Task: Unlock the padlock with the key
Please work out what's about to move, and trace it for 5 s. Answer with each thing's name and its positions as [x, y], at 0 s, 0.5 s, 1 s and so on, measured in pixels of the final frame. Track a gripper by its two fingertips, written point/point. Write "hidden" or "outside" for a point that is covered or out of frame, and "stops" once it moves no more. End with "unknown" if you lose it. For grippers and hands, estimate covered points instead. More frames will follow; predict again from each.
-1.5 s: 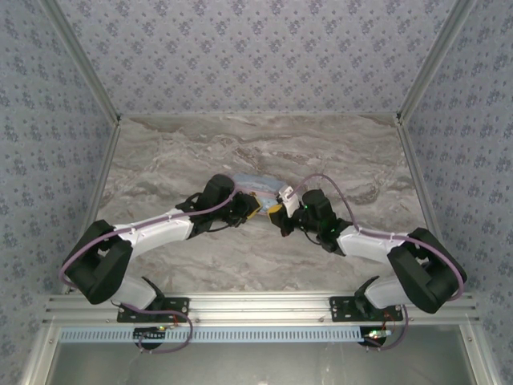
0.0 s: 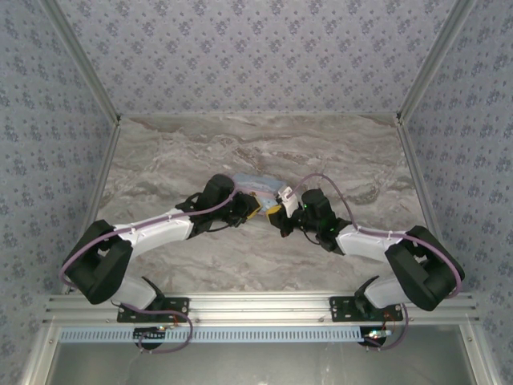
light blue cartoon tin box: [258, 197] [258, 197] [258, 197] [258, 197] [258, 197] [258, 195] [259, 194] [260, 193] [260, 192] [267, 187] [267, 189]
small teal padlock: [255, 200] [255, 200] [255, 200] [255, 200] [255, 200] [255, 199] [256, 197] [257, 197] [257, 197] [262, 211] [263, 213]
robot's left gripper: [257, 210]/[259, 207] [257, 210]/[259, 207] [257, 210]/[259, 207] [257, 210]/[260, 207] [257, 210]/[259, 207] [257, 208]/[259, 205] [258, 209]/[260, 206] [259, 207]/[261, 204] [259, 206]/[261, 203] [260, 214]/[265, 209] [252, 205]/[261, 195]

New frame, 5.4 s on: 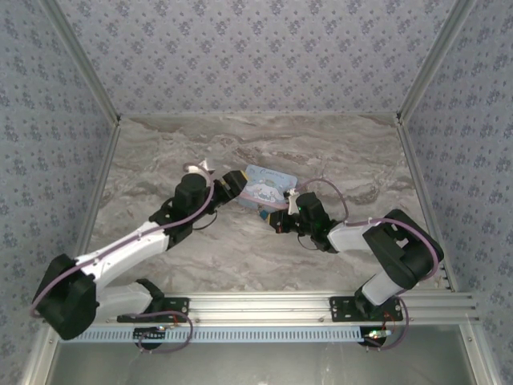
robot's left gripper: [234, 183]/[245, 175] [193, 183]/[209, 174] [210, 220]/[221, 210] [225, 220]/[233, 210] [239, 223]/[244, 216] [251, 218]/[254, 212] [257, 217]/[259, 212] [258, 214]/[259, 211] stops
robot's right gripper: [269, 217]/[269, 217] [268, 218]/[268, 218] [265, 220]/[265, 220] [262, 221]/[262, 221] [260, 221]/[260, 221] [261, 220]/[261, 220] [262, 218]/[262, 218] [263, 216]/[263, 216] [266, 218]/[271, 220] [272, 219]/[290, 214] [277, 220]/[302, 202]

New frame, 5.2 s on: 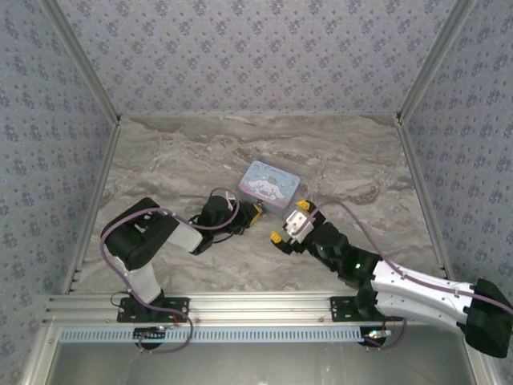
robot's right gripper: [275, 230]/[296, 206] [276, 236]/[286, 216] [268, 225]/[276, 213] [264, 220]/[268, 213] [266, 217]/[268, 213] stops

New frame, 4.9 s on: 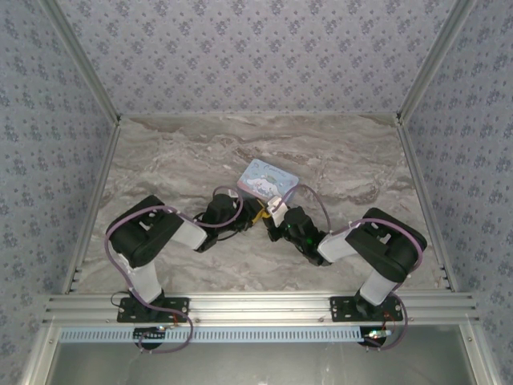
robot's left gripper: [261, 211]/[264, 206] [262, 209]/[263, 207] [263, 210]/[263, 209] [262, 210]/[263, 209] [262, 210]/[263, 209] [262, 210]/[263, 209] [262, 209]/[262, 209] [262, 209]/[262, 208] [262, 210]/[263, 208] [252, 203]/[258, 194] [222, 171]/[231, 157]
robot's right gripper: [264, 214]/[264, 213] [265, 213]/[265, 212] [260, 221]/[268, 212] [266, 226]/[274, 214] [264, 220]/[269, 213] [266, 216]/[268, 214] [266, 214]/[266, 213] [265, 214]/[266, 213] [265, 214]/[266, 214] stops

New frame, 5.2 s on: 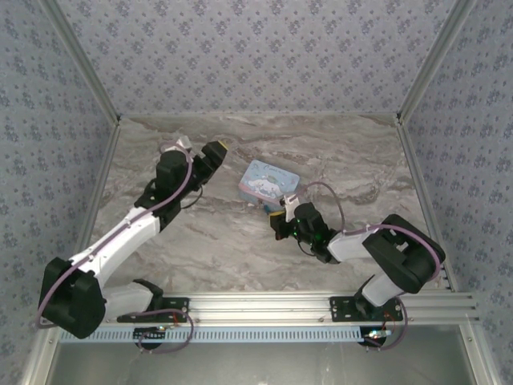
light blue cartoon tin box: [269, 186] [271, 185] [273, 185] [275, 186] [274, 186] [272, 190] [270, 193] [268, 196] stops
small teal padlock: [265, 208] [270, 208] [273, 210] [272, 213] [271, 213] [268, 218] [267, 221] [265, 223] stops
small silver key: [269, 214] [274, 215] [277, 218] [270, 220] [267, 220] [264, 224] [262, 226] [260, 228] stops
robot's left gripper: [214, 161]/[224, 147] [216, 171]/[230, 160] [232, 178]/[245, 169] [244, 178]/[257, 170] [246, 185]/[258, 178] [246, 189]/[254, 184] [241, 201]/[249, 195] stops
robot's right gripper: [271, 216]/[271, 216] [275, 215]/[276, 215] [278, 221]/[278, 221] [278, 219]/[283, 222] [291, 210]/[309, 217] [291, 211]/[307, 216] [274, 220]/[287, 221] [265, 224]/[277, 222] [265, 223]/[274, 222] [263, 221]/[270, 220] [265, 220]/[268, 220]

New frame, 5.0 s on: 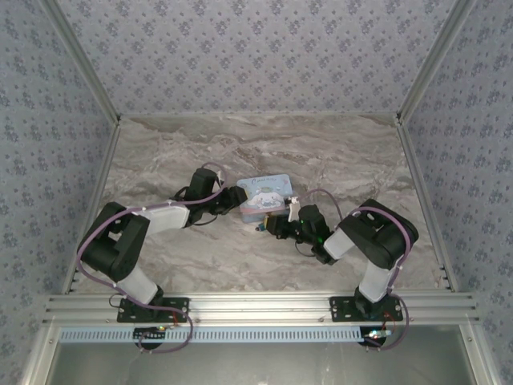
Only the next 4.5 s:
light blue cartoon tin box: [265, 198] [265, 197] [265, 196] [265, 196] [256, 196] [253, 196] stops
small teal padlock: [263, 225] [264, 225] [267, 222] [271, 218] [280, 221] [291, 233] [297, 245] [292, 252] stops
small silver key: [257, 229] [258, 229] [262, 227] [267, 223] [276, 225] [287, 237] [293, 252] [288, 260] stops
robot's left gripper: [239, 203]/[247, 198] [238, 202]/[246, 197] [238, 202]/[246, 197] [238, 202]/[246, 196] [229, 200]/[237, 194] [209, 196]/[225, 187] [186, 203]/[205, 192] [179, 212]/[200, 201] [178, 215]/[199, 203] [177, 215]/[198, 203]
robot's right gripper: [265, 220]/[268, 220] [267, 219]/[267, 219] [269, 218]/[270, 218] [276, 214]/[276, 214] [282, 215]/[282, 215] [297, 229]/[298, 229] [298, 244]/[298, 244] [292, 248]/[293, 248] [288, 246]/[289, 246] [289, 239]/[294, 239]

